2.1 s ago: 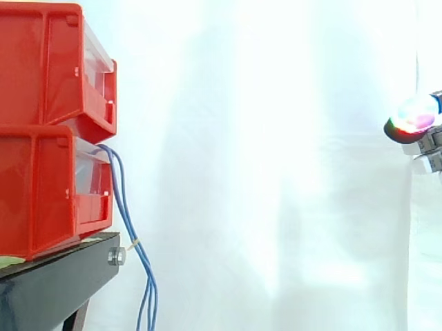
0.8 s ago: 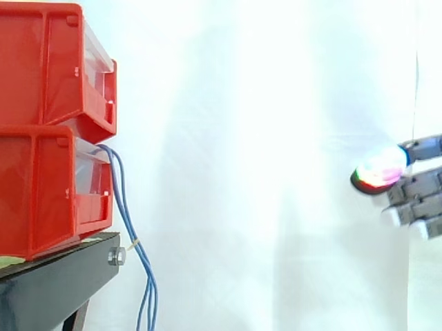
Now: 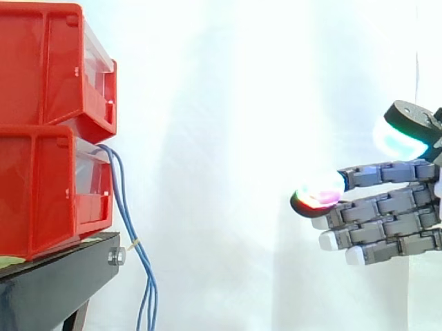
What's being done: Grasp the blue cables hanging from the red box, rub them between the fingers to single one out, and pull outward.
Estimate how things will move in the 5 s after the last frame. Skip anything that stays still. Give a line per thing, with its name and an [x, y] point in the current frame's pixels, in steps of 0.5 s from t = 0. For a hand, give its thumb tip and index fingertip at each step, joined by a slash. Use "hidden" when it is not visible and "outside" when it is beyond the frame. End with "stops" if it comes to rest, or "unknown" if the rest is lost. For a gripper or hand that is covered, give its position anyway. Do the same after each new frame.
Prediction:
blue cables: [136, 241] [136, 241] [136, 241] [136, 241] [135, 241] [133, 241] [134, 239] [147, 233] [161, 229] [177, 230] [220, 232]
five-fingered robot hand: [387, 140]/[308, 188] [336, 198]/[257, 241] [299, 237]/[217, 277] [262, 246]/[179, 279] [237, 251]/[149, 281] [220, 272]/[124, 305] [208, 290]/[112, 327] [202, 303]/[126, 330] [204, 295]/[140, 330] [214, 272]/[153, 330] [242, 244]/[197, 309]

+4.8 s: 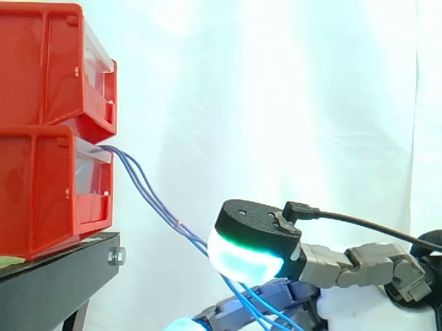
blue cables: [192, 237] [262, 223] [278, 179] [273, 148] [273, 140] [264, 131] [242, 163] [253, 168] [266, 173] [273, 165] [265, 149]
five-fingered robot hand: [229, 268]/[175, 330] [260, 208]/[229, 277] [272, 153]/[241, 218] [254, 103]/[229, 165] [247, 88]/[222, 143] [238, 74]/[218, 131] [223, 123]/[208, 176] [227, 127]/[216, 180] [246, 152]/[238, 188] [260, 146]/[251, 179] [253, 122]/[239, 160]

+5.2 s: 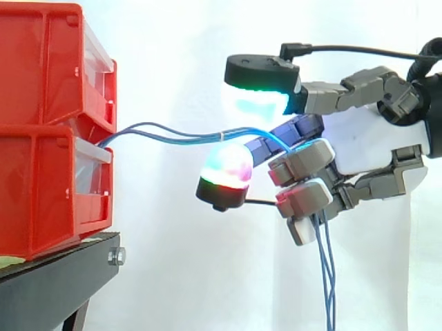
blue cables: [258, 142] [257, 138] [257, 134] [255, 130] [253, 126] [250, 122] [248, 119] [249, 117] [250, 115] [250, 117] [254, 123]
five-fingered robot hand: [245, 113]/[229, 153] [243, 113]/[229, 143] [241, 112]/[229, 133] [237, 100]/[228, 126] [233, 83]/[228, 122] [233, 83]/[229, 115] [233, 83]/[231, 108] [236, 83]/[232, 102] [239, 80]/[232, 97] [241, 84]/[234, 101] [244, 95]/[238, 112]

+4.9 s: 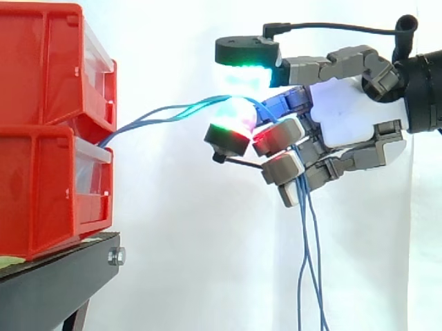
blue cables: [251, 119] [262, 137] [267, 145] [268, 148] [269, 150] [269, 148] [269, 146] [264, 152] [258, 160] [251, 159] [256, 162]
five-fingered robot hand: [241, 89]/[236, 107] [255, 121]/[244, 132] [256, 115]/[246, 143] [257, 121]/[246, 145] [259, 132]/[247, 145] [258, 126]/[245, 144] [258, 119]/[243, 143] [262, 141]/[245, 147] [278, 161]/[251, 152] [283, 168]/[254, 155] [268, 139]/[251, 162]

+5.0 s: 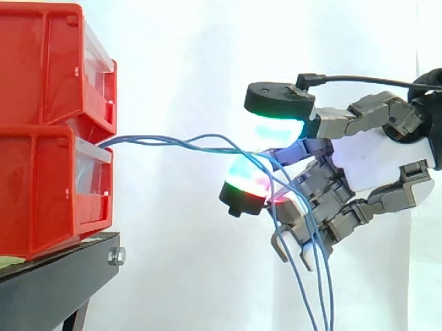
blue cables: [256, 162] [257, 167] [265, 175] [260, 179] [247, 181] [247, 185] [247, 189] [241, 197] [231, 208] [228, 216] [211, 205]
five-fingered robot hand: [268, 139]/[251, 162] [274, 157]/[257, 168] [289, 167]/[273, 179] [295, 171]/[279, 184] [295, 169]/[279, 187] [298, 172]/[282, 188] [301, 175]/[285, 190] [304, 190]/[289, 202] [308, 218]/[295, 228] [316, 243]/[304, 254] [304, 205]/[287, 223]

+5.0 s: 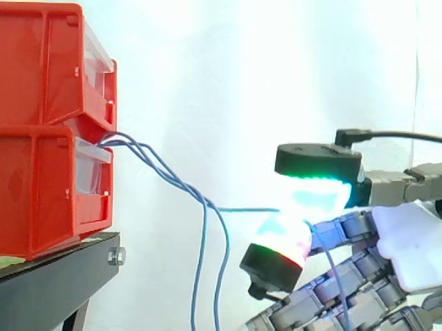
blue cables: [211, 205] [248, 194] [249, 188] [250, 182] [249, 183] [249, 184] [247, 186] [245, 187] stops
five-fingered robot hand: [304, 205]/[287, 223] [340, 182]/[328, 201] [373, 159]/[355, 176] [405, 136]/[383, 151] [414, 137]/[389, 150] [413, 146]/[393, 159] [417, 168]/[399, 180] [423, 193]/[406, 203] [427, 213]/[412, 222] stops

